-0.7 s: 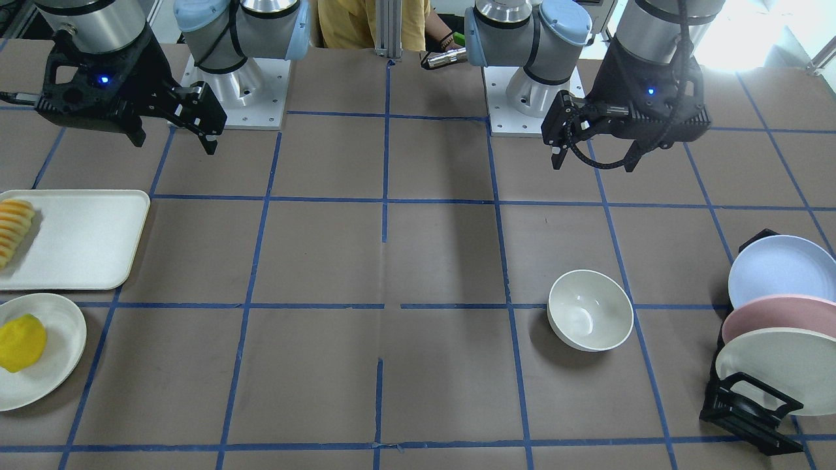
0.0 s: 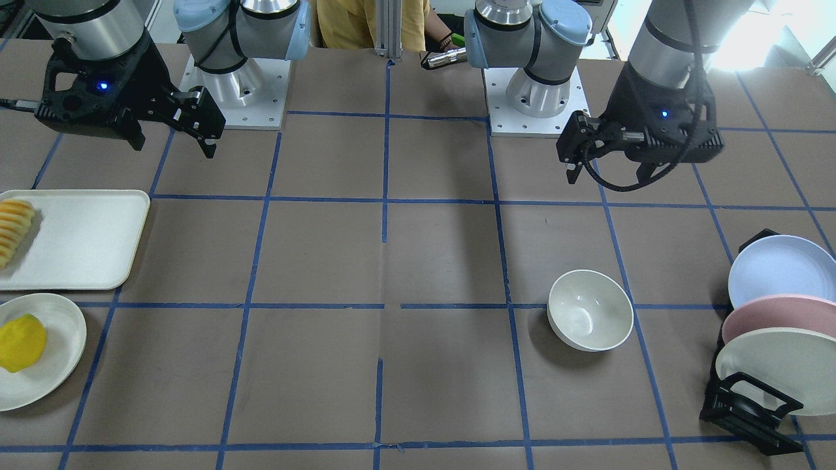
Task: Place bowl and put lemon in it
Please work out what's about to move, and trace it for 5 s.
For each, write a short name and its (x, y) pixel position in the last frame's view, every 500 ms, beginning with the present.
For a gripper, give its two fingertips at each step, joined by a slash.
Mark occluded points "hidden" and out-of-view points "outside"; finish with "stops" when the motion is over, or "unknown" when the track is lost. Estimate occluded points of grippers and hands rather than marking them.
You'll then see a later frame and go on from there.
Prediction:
white bowl: (590, 311) (590, 311) (590, 311) (590, 311) (588, 309) (577, 305) (556, 299) (487, 295) (400, 291) (384, 291) (384, 292)
yellow lemon: (21, 342) (21, 342) (21, 342) (21, 342) (21, 342) (21, 342) (21, 342) (39, 326) (63, 304) (150, 298) (249, 295)
robot's left gripper: (633, 178)/(569, 177) (682, 253)/(624, 253) (666, 304)/(617, 301) (645, 311)/(605, 307) (623, 313)/(613, 312) (613, 315)/(613, 315) (589, 308)/(589, 308) (495, 301)/(495, 301) (427, 298)/(427, 298) (427, 304)/(412, 302) (491, 286)/(438, 281)
robot's right gripper: (212, 153)/(146, 145) (177, 178)/(113, 168) (76, 242)/(6, 243) (19, 297)/outside (34, 318)/outside (46, 326)/outside (38, 329)/(1, 332) (27, 313)/outside (73, 286)/(35, 286) (175, 272)/(137, 271) (308, 257)/(273, 256)

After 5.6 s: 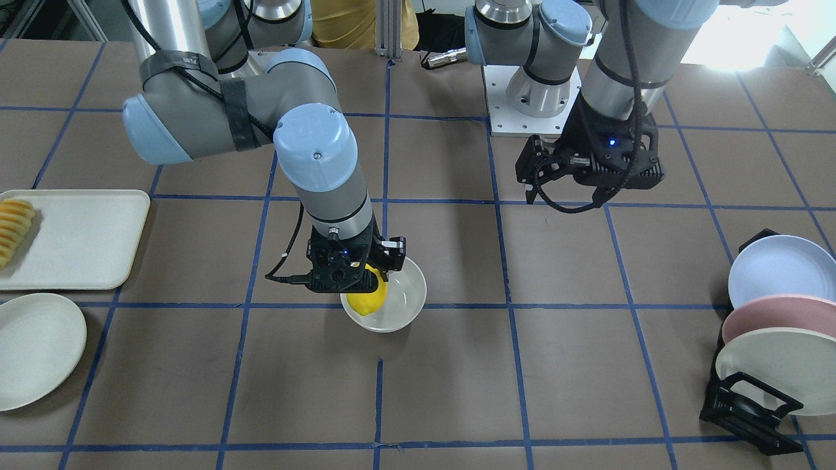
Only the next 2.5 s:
yellow lemon: (367, 291) (377, 305) (381, 304) (382, 295) stops
robot's left gripper: (585, 209)/(526, 205) (605, 178)/(541, 174) (606, 181)/(542, 175) (602, 175)/(539, 170) (603, 175)/(539, 170) (607, 170)/(543, 165)
robot's right gripper: (382, 275)/(349, 275) (397, 297)/(366, 296) (394, 289)/(365, 287) (398, 281)/(370, 279) (402, 278)/(354, 273) (357, 268)/(304, 260)

